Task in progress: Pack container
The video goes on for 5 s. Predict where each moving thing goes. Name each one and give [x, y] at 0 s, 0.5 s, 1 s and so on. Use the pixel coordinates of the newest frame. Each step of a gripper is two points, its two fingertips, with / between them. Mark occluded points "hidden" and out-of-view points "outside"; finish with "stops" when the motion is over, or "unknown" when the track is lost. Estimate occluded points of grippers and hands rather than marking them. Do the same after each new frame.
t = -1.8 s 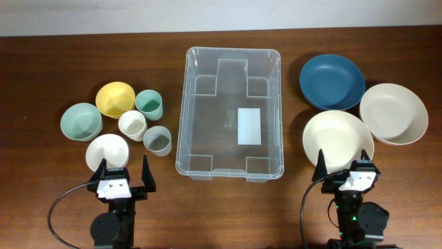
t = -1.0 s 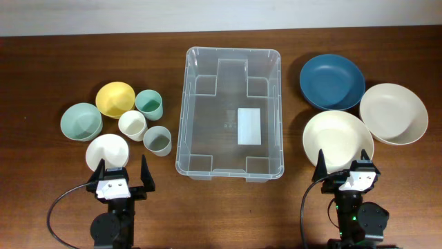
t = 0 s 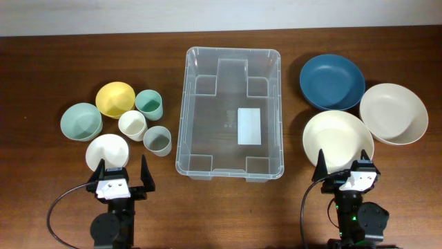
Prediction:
robot's left gripper: [105, 160]/[143, 156] [99, 155]/[139, 151] [109, 135]/[147, 133] [115, 132]/[152, 131] stops
robot's right gripper: [321, 151]/[359, 151] [334, 143]/[374, 147] [361, 120]/[396, 137] [403, 121]/[422, 148] [393, 126]/[406, 152] [400, 136]/[412, 154] [394, 129]/[408, 145] [395, 134]/[411, 151] [399, 140]/[404, 145] [401, 138]/[401, 138] [408, 136]/[408, 136]

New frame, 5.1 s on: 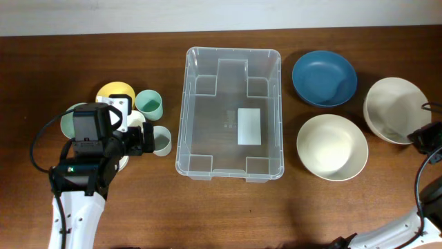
large beige bowl: [397, 111] [350, 76] [299, 66] [246, 75] [231, 86] [231, 98] [231, 102] stops
robot's right gripper: [410, 136]/[410, 136] [394, 105]/[394, 105] [272, 77]/[272, 77] [260, 79]/[260, 79] [257, 82]/[263, 84] [311, 41]/[334, 50] [355, 83]/[371, 101] [330, 85]/[348, 100] [334, 91]/[350, 103] [339, 96]/[345, 101] [338, 94]/[338, 94]

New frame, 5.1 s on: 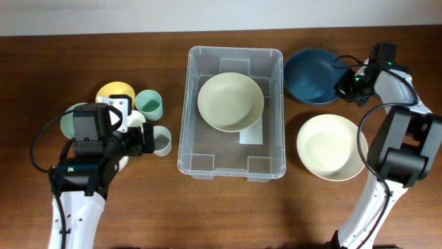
large blue bowl: [316, 76] [326, 62] [254, 67] [235, 78] [231, 95] [231, 101] stops
large cream bowl: [332, 147] [332, 147] [332, 147] [332, 147] [332, 147] [332, 147] [332, 147] [332, 147] [332, 147] [336, 138] [339, 112]
robot's right gripper: [336, 91]/[336, 91] [344, 79]/[344, 79] [281, 71]/[281, 71] [267, 76]/[267, 76] [256, 80]/[268, 81] [265, 75]/[278, 76] [394, 101]/[406, 117] [362, 149]/[373, 164] [350, 165]/[357, 175] [351, 165]/[351, 165] [358, 136]/[358, 136]

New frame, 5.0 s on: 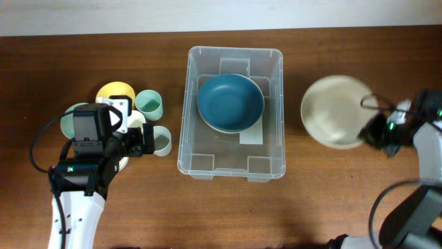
large cream bowl: [339, 112] [298, 100] [256, 89] [231, 92] [231, 100] stops
grey cup: [157, 140] [157, 140] [157, 140] [157, 140] [157, 140] [157, 140] [157, 140] [157, 140] [158, 140] [158, 138] [165, 129]
robot's left gripper: [115, 130]/[152, 130] [115, 130]/[152, 130] [115, 130]/[152, 129] [115, 130]/[152, 130] [115, 131]/[152, 130] [109, 122]/[148, 120] [108, 122]/[147, 120] [122, 135]/[153, 128] [141, 148]/[160, 142] [151, 149]/[151, 149] [141, 122]/[142, 122]
robot's right gripper: [358, 136]/[358, 136] [291, 80]/[291, 80] [269, 61]/[269, 61] [260, 76]/[265, 76] [284, 58]/[319, 60] [387, 86]/[426, 108] [341, 175]/[376, 195] [340, 173]/[373, 193] stops

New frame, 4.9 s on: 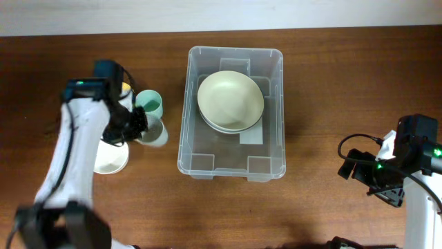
grey cup: [152, 130] [220, 124] [236, 138] [250, 150] stops
cream cup: hidden [133, 126] [133, 126] [133, 126] [133, 126] [133, 126] [133, 126] [133, 126] [133, 130] [143, 113] [167, 115]
robot's left gripper: [141, 139]/[142, 139] [207, 123]/[208, 123] [237, 143]/[237, 144] [230, 143]/[241, 147] [157, 88]/[179, 91] [119, 109]/[139, 107] [139, 123]/[157, 122] [140, 130]/[156, 129] [147, 135]/[147, 135] [149, 131]/[150, 131] [212, 112]/[213, 112]

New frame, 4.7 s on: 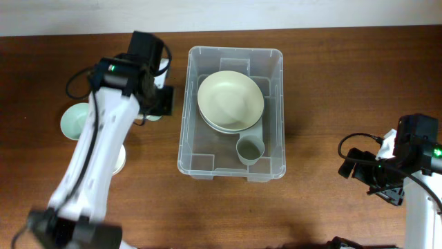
cream cup: [146, 107] [181, 120] [216, 133] [251, 147] stops
green cup: [149, 104] [149, 104] [149, 104] [149, 104] [149, 104] [149, 104] [150, 106] [154, 94] [158, 75] hidden [253, 134]
robot's left gripper: [160, 107]/[161, 107] [239, 125]/[239, 125] [256, 142]/[260, 145] [226, 123]/[257, 141] [136, 77]/[173, 77] [150, 100]/[180, 99] [163, 107]/[169, 107] [162, 97]/[162, 97] [213, 82]/[213, 82] [251, 125]/[252, 125] [258, 141]/[258, 141]

